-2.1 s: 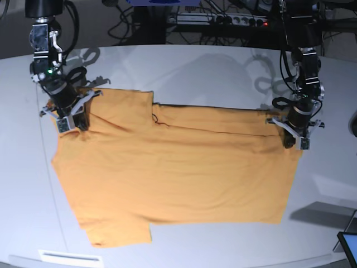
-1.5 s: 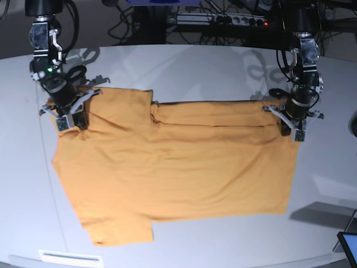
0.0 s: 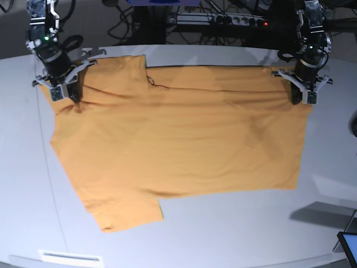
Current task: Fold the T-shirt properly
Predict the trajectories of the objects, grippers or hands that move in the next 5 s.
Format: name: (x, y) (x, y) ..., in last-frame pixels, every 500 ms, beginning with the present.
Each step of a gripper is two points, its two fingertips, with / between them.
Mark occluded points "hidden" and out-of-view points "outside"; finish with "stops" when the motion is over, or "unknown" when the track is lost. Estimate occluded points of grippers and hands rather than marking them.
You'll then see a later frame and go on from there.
orange T-shirt: (169, 132) (168, 131) (168, 130) (168, 127) (168, 125) (168, 123) (168, 122) (168, 122) (168, 121) (168, 120) (172, 119)
robot's left gripper: (288, 93)/(288, 93) (289, 91)/(289, 91) (287, 89)/(287, 89) (287, 85)/(286, 85) (290, 82)/(290, 82) (290, 82)/(290, 82) (290, 82)/(290, 82) (290, 81)/(290, 81) (290, 82)/(290, 82) (291, 84)/(291, 83) (309, 79)/(309, 79)
robot's right gripper: (76, 97)/(76, 97) (73, 95)/(72, 95) (70, 91)/(70, 91) (70, 88)/(70, 88) (70, 88)/(70, 88) (70, 84)/(70, 84) (61, 81)/(61, 81) (61, 81)/(61, 81) (62, 81)/(62, 81) (50, 80)/(49, 80) (42, 82)/(42, 82)

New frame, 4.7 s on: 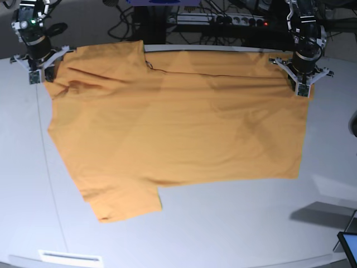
orange T-shirt: (168, 120) (175, 118) (179, 117) stops
robot's left gripper: (291, 83)/(291, 83) (313, 90)/(313, 90) (320, 114)/(320, 114) outside/(336, 128) outside/(337, 128) (356, 133)/(336, 136) (338, 159)/(317, 159) (337, 154)/(317, 153) stops
robot's right gripper: (49, 80)/(49, 80) (42, 84)/(42, 84) (33, 100)/(33, 100) (56, 130)/(41, 132) (53, 156)/(39, 162) (67, 160)/(54, 167) (69, 164)/(56, 170) (85, 168)/(74, 176) (86, 172)/(75, 178) (88, 174)/(77, 179) (89, 173)/(78, 177)

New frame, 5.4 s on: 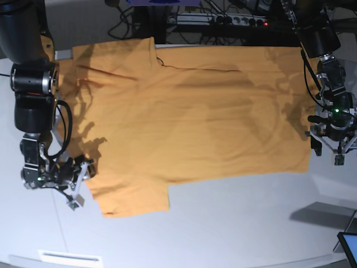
robot's left gripper: (337, 152)/(317, 152) (337, 151)/(317, 151) (333, 143)/(313, 144) (337, 156)/(320, 160) (328, 158)/(313, 163) (323, 157)/(309, 163) (314, 160)/(299, 164) (307, 162)/(292, 166) (300, 163)/(291, 165) (296, 163)/(295, 163) (301, 163)/(301, 163)
robot's right gripper: (93, 172)/(82, 176) (92, 174)/(91, 174) (92, 173)/(91, 174) (92, 173)/(91, 173) (92, 172)/(91, 173) (92, 172)/(91, 173) (92, 171)/(91, 172) stops

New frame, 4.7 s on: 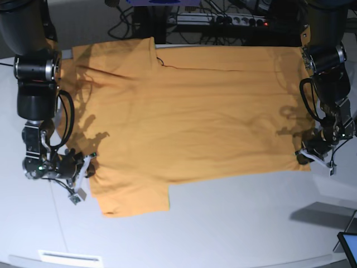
orange T-shirt: (180, 117) (182, 119) (181, 120) (180, 120) (180, 120) (180, 120) (180, 117) (179, 114) (181, 112) (181, 109) (178, 104)
robot's left gripper: (298, 162)/(298, 162) (304, 170)/(303, 170) (296, 176)/(295, 176) (297, 179)/(297, 179) (295, 170)/(294, 170) (305, 169)/(305, 169) (312, 163)/(312, 163) (309, 159)/(309, 158) (308, 154)/(307, 154) (317, 151)/(316, 150) (314, 141)/(314, 141)
robot's right gripper: (92, 169)/(91, 170) (91, 170)/(90, 171) (88, 174)/(87, 174) (83, 184)/(82, 184) (79, 176)/(78, 177) (77, 176)/(76, 177) (76, 174)/(75, 175) (70, 167)/(69, 168) (70, 157)/(69, 158) (60, 154)/(59, 155) (60, 142)/(59, 143)

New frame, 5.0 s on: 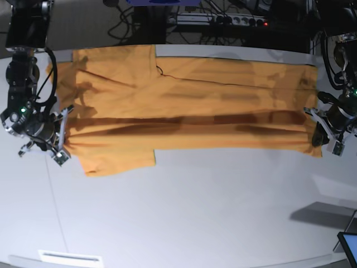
orange T-shirt: (178, 104) (178, 102) (175, 97) (172, 94) (172, 93) (172, 93) (176, 92) (179, 92) stops
robot's left gripper: (314, 141)/(314, 141) (318, 133)/(318, 133) (315, 123)/(314, 123) (316, 112)/(315, 112) (316, 108)/(315, 108) (327, 115)/(313, 105) (342, 127)/(326, 117) (336, 120)/(321, 107) (332, 106)/(317, 91) (324, 94)/(309, 81) (345, 101)/(328, 94)
robot's right gripper: (60, 142)/(59, 143) (60, 138)/(59, 139) (58, 124)/(57, 125) (60, 116)/(59, 116) (62, 110)/(61, 111) (64, 102)/(55, 109) (51, 100)/(25, 114) (52, 104)/(26, 118) stops

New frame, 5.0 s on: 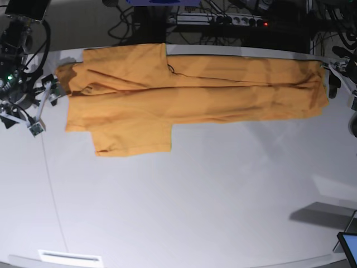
orange T-shirt: (180, 92) (179, 92) (179, 92) (178, 91) (178, 91) (178, 91) (178, 91) (178, 94) (177, 101) (176, 108) (172, 115)
robot's left gripper: (345, 101)/(328, 94) (339, 113)/(339, 113) (321, 108)/(320, 108) (312, 86)/(312, 86) (326, 91)/(326, 91) (318, 99)/(318, 99) (314, 85)/(314, 85) (292, 87)/(292, 87) (294, 89)/(294, 89) (288, 88)/(288, 88) (271, 96)/(271, 96)
robot's right gripper: (52, 105)/(26, 119) (50, 115)/(27, 127) (47, 122)/(47, 122) (47, 121)/(46, 122) (51, 123)/(50, 123) (76, 111)/(76, 111) (94, 106)/(94, 106) (106, 100)/(106, 100) (106, 105)/(106, 105) (98, 115)/(98, 115) (85, 122)/(85, 122)

